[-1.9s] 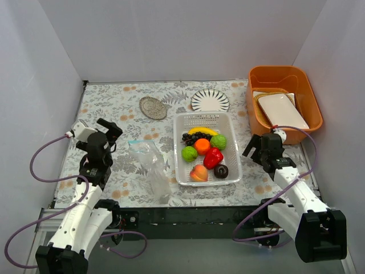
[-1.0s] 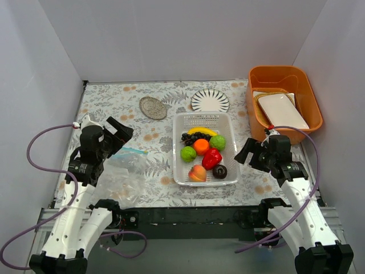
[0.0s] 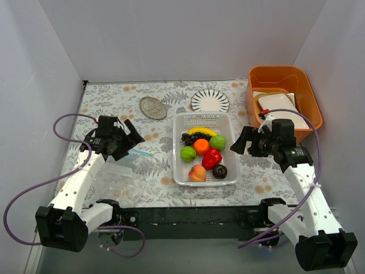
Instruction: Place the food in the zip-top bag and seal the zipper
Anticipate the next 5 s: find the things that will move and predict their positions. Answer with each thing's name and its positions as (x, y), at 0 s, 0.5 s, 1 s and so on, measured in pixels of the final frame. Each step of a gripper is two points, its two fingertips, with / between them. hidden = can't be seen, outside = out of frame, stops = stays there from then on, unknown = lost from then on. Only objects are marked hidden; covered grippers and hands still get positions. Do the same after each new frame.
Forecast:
clear zip-top bag with blue zipper: (122, 176) (122, 176) (123, 176) (128, 172) (129, 170) (131, 169) (128, 169) (130, 162) (135, 153) (145, 155) (145, 155)
robot's left gripper: (128, 153)/(144, 140) (133, 162)/(151, 151) (138, 166)/(154, 156) (153, 156)/(156, 154) (157, 151)/(170, 149) (120, 154)/(136, 140) (118, 171)/(132, 155) (131, 150)/(132, 149) (139, 144)/(141, 143) (137, 150)/(154, 147) (136, 158)/(152, 146)

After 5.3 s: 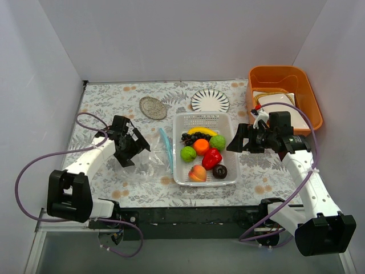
clear zip-top bag with blue zipper: (145, 155) (135, 147) (135, 147) (136, 147) (136, 147) (136, 147) (136, 147) (138, 140) (139, 138) stops
robot's left gripper: (133, 164)/(149, 150) (118, 149)/(136, 140) (138, 134)/(158, 127) (151, 139)/(171, 133) (147, 138)/(167, 131) (146, 145)/(161, 141) (153, 144)/(154, 143) (151, 133)/(153, 133) stops
robot's right gripper: (227, 148)/(242, 148) (227, 148)/(241, 148) (227, 148)/(242, 148) (228, 149)/(243, 149) (228, 150)/(243, 151) (228, 151)/(243, 151) (228, 151)/(243, 152) (223, 144)/(234, 145) (185, 139)/(194, 139) (160, 136)/(170, 136) (162, 138)/(162, 138)

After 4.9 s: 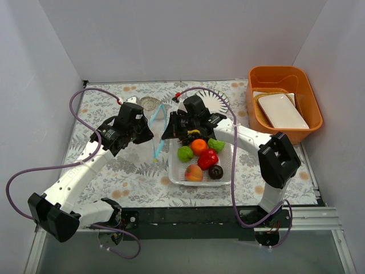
clear zip-top bag with blue zipper: (141, 137) (142, 138) (142, 140) (140, 142) (139, 143) stops
bunch of dark grapes: (193, 138) (193, 138) (193, 138) (193, 138) (193, 138) (193, 138) (193, 138) (192, 136) (192, 132) (191, 129) (192, 127)
robot's left gripper: (151, 135)/(153, 135) (146, 138)/(147, 138) (140, 140)/(141, 140) (139, 142)/(141, 142) (143, 141)/(144, 141) (146, 143)/(147, 142) (148, 145)/(149, 144) (148, 145)/(149, 144) (148, 144)/(149, 144) (148, 144)/(149, 144) (149, 138)/(150, 138)
robot's right gripper: (162, 137)/(162, 137) (167, 139)/(167, 139) (167, 139)/(167, 139) (170, 137)/(170, 137) (165, 137)/(179, 133) (190, 149)/(207, 146) (186, 137)/(201, 134) (194, 139)/(195, 138) (194, 132)/(194, 132) (195, 128)/(195, 128) (196, 128)/(196, 128)

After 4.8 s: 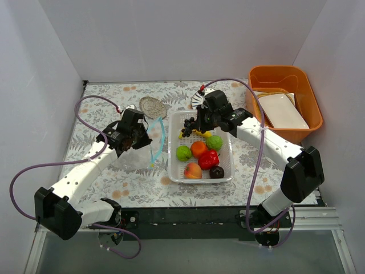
bunch of dark grapes: (191, 127) (194, 127) (197, 127) (189, 129) (170, 132) (161, 137) (150, 147) (145, 153) (142, 156) stops
robot's right gripper: (195, 127)/(195, 127) (197, 125)/(197, 125) (200, 124)/(200, 124) (194, 125)/(194, 125) (174, 129)/(174, 129) (159, 134)/(159, 134) (151, 140)/(158, 138) (175, 128)/(187, 126) (183, 154)/(194, 149) (181, 158)/(191, 153) (179, 151)/(190, 145)

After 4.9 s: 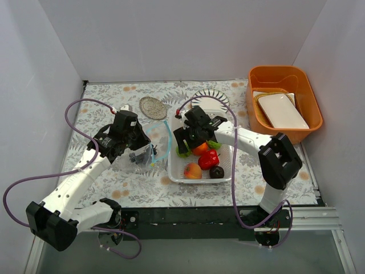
round green fruit: (184, 150) (185, 152) (187, 155) (186, 150) (181, 139) (168, 135) (157, 141) (145, 145) stops
bumpy green fruit: (214, 142) (213, 139) (212, 136) (212, 134) (212, 134) stops
robot's right gripper: (179, 152)/(190, 146) (177, 153)/(187, 147) (179, 158)/(192, 150) (183, 156)/(192, 152) (180, 142)/(188, 138) (165, 138)/(173, 134) (151, 141)/(161, 138) (162, 138)/(177, 131) (193, 174)/(208, 167) (187, 174)/(202, 167) (188, 174)/(197, 170)

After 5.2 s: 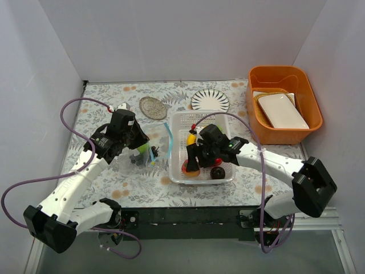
peach: (191, 168) (190, 157) (171, 143) (159, 143) (157, 149) stops
red bell pepper: (212, 158) (212, 158) (212, 158) (212, 158) (212, 158) (212, 158) (211, 158) (207, 157) (198, 156) (195, 155) (194, 155)
robot's left gripper: (147, 138)/(148, 138) (148, 138)/(149, 138) (151, 140)/(152, 140) (150, 140)/(151, 139) (148, 139)/(149, 139) (139, 136)/(140, 135) (145, 137)/(146, 136) (147, 138)/(148, 138) stops
robot's right gripper: (187, 169)/(197, 165) (187, 159)/(197, 155) (169, 145)/(178, 142) (154, 144)/(162, 140) (158, 142)/(170, 136) (190, 148)/(208, 143) (202, 156)/(221, 152) (201, 159)/(215, 154) (198, 153)/(203, 151) (195, 152)/(199, 150) (189, 153)/(204, 148)

